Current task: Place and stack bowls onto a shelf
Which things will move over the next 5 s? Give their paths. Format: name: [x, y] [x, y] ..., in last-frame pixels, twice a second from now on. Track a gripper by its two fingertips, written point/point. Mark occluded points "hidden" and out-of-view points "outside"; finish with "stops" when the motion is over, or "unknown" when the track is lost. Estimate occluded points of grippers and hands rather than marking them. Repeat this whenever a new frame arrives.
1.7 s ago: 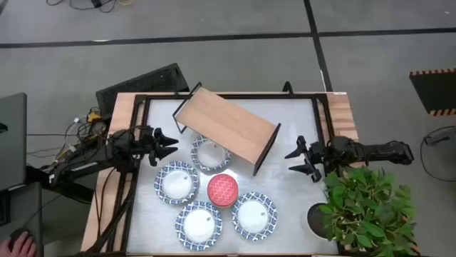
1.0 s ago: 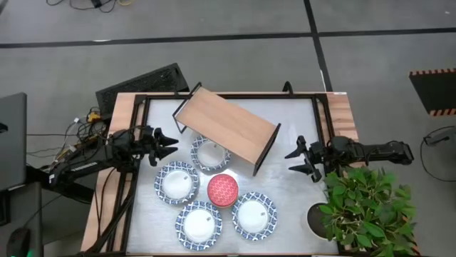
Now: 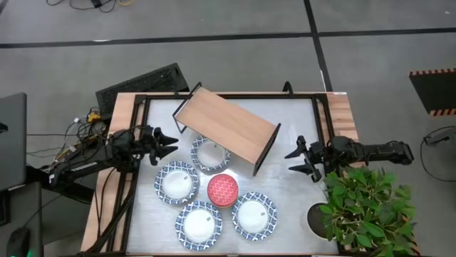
robot's left gripper: [179, 141]/[178, 148] [178, 136]/[178, 142] [174, 131]/[170, 134] [168, 147]/[173, 153] [174, 156]/[176, 164] [174, 161]/[177, 169] [175, 170]/[175, 170] [177, 163]/[177, 163] [175, 166]/[177, 172] [176, 170]/[178, 177] [173, 174]/[173, 174]

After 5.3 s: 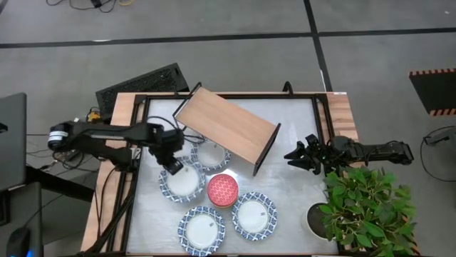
blue patterned paper bowl: [182, 179] [193, 126] [204, 118] [212, 111] stops
robot's left gripper: [174, 169]/[174, 169] [181, 125]/[181, 125] [194, 115]/[194, 115] [199, 118]/[199, 118] [196, 112]/[196, 112] [188, 109]/[196, 107] [173, 123]/[182, 125] [175, 147]/[185, 146] [190, 158]/[197, 156] [195, 160]/[201, 158] [199, 161]/[200, 161]

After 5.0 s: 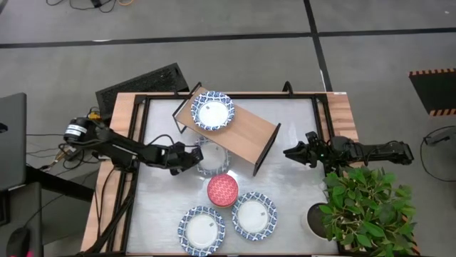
blue patterned paper bowl: [211, 156] [201, 156] [192, 168] [185, 131] [188, 111] [199, 106] [212, 105] [216, 108] [214, 109] stops
robot's left gripper: [199, 161]/[200, 161] [188, 164]/[188, 164] [178, 176]/[178, 176] [183, 150]/[183, 150] [185, 118]/[185, 118] [189, 113]/[189, 113] [197, 112]/[197, 112] [202, 115]/[202, 115] [200, 114]/[201, 113] [198, 116]/[204, 114] [188, 119]/[195, 115]

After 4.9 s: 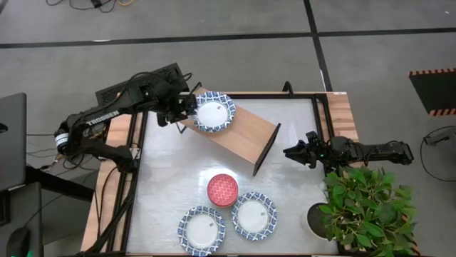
blue patterned paper bowl: [201, 231] [201, 231] [201, 231] [201, 231] [201, 231] [202, 233] [201, 238] [204, 228] [209, 196] [209, 157] [209, 118]
robot's left gripper: [189, 117]/[196, 113] [187, 144]/[193, 146] [186, 176]/[190, 183] [187, 198]/[190, 207] [191, 209]/[193, 218] [189, 215]/[191, 222] [192, 221]/[192, 221] [188, 225]/[188, 225] [197, 162]/[197, 162] [185, 112]/[185, 112] [195, 109]/[195, 109]

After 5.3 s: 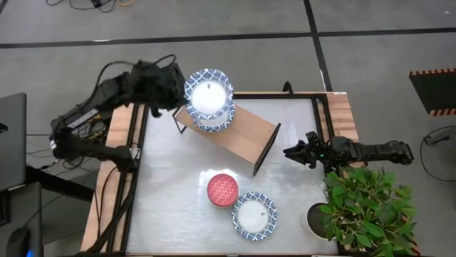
blue patterned paper bowl: [209, 94] [211, 100] [212, 105] [211, 106] [211, 107] [212, 109] stops
blue patterned paper bowl: [254, 216] [254, 216] [254, 216] [254, 216] [254, 216] [254, 216] [254, 216] [254, 216] [254, 216] [251, 219] [246, 225]
robot's left gripper: [189, 101]/[189, 101] [197, 103]/[197, 103] [194, 99]/[194, 99] [194, 100]/[194, 100] [194, 101]/[194, 101] [194, 99]/[197, 100] [191, 104]/[198, 106] [183, 109]/[189, 110] [175, 116]/[181, 119] [172, 120]/[178, 123] [173, 131]/[177, 137]
robot's right gripper: [285, 155]/[283, 151] [285, 155]/[283, 152] [285, 155]/[283, 152] [285, 155]/[283, 152] [285, 155]/[283, 152] [285, 155]/[283, 152] [285, 157]/[283, 153] [282, 178]/[283, 173] [271, 195]/[273, 188] [261, 215]/[264, 207] [251, 222]/[253, 213]

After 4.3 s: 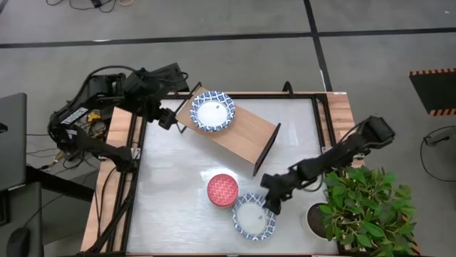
blue patterned paper bowl: [254, 216] [248, 222] [242, 228] [230, 232] [206, 239] [202, 241] [202, 241] [202, 241] [201, 241] [199, 241] [195, 237]
robot's left gripper: [172, 118]/[178, 121] [173, 123]/[178, 127] [172, 151]/[175, 158] [168, 162]/[170, 171] [167, 166]/[170, 174] [164, 198]/[168, 207] [173, 210]/[177, 220] [180, 215]/[184, 225] [186, 225]/[190, 234] [189, 227]/[189, 228] [184, 229]/[184, 229]
robot's right gripper: [263, 208]/[265, 200] [257, 220]/[260, 212] [259, 218]/[263, 208] [264, 233]/[266, 226] [233, 224]/[233, 219] [246, 223]/[246, 217] [257, 223]/[258, 217] [260, 228]/[261, 222] [260, 229]/[262, 222] [260, 228]/[262, 222] [263, 221]/[264, 215]

